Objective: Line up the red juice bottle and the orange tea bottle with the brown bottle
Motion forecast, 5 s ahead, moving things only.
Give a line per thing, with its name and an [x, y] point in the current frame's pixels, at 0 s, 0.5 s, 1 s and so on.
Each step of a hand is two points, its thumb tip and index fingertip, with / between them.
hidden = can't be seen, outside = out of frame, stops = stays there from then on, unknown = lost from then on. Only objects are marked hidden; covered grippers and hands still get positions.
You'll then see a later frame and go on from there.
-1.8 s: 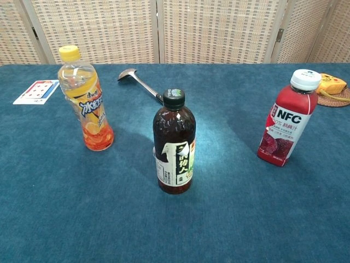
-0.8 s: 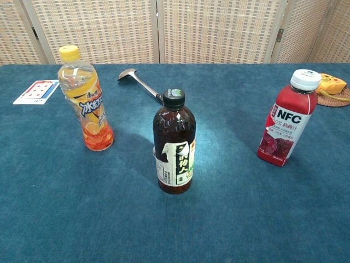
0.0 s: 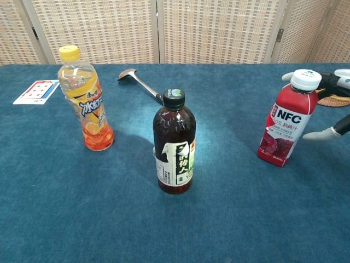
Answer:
red juice bottle: [288, 119] [285, 119] [284, 120] [286, 122] [286, 133] [285, 143] [278, 145] stops
right robot hand: [304, 137]/[283, 78] [286, 139]/[266, 83] [283, 140]/[263, 94] [282, 147]/[263, 110] [284, 159]/[262, 124] [285, 169]/[258, 125] [288, 167]/[259, 99] [309, 107]/[301, 66] outside outside outside

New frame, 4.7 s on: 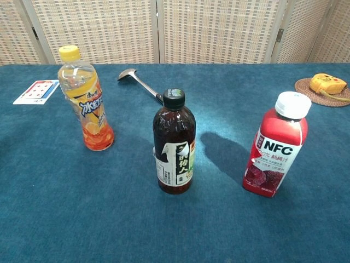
orange tea bottle: [86, 100] [86, 100] [86, 100] [86, 100] [86, 100] [83, 102] [77, 98] [75, 105] [76, 115] [75, 121] [72, 128]
left robot hand: outside [44, 112]/[45, 69] [60, 107]/[60, 68] [80, 103]/[79, 70] [92, 101]/[93, 76] [97, 99]/[98, 80] [94, 93]/[95, 76] [94, 102]/[97, 81] [96, 114]/[101, 91] [94, 121]/[100, 96] [92, 128]/[98, 103]

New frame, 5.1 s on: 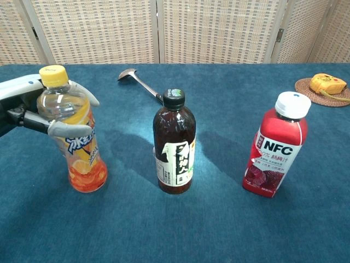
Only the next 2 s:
left robot hand: [91, 130]/[98, 105] [92, 135]/[101, 93] [85, 135]/[90, 81] [56, 146]/[63, 80] outside

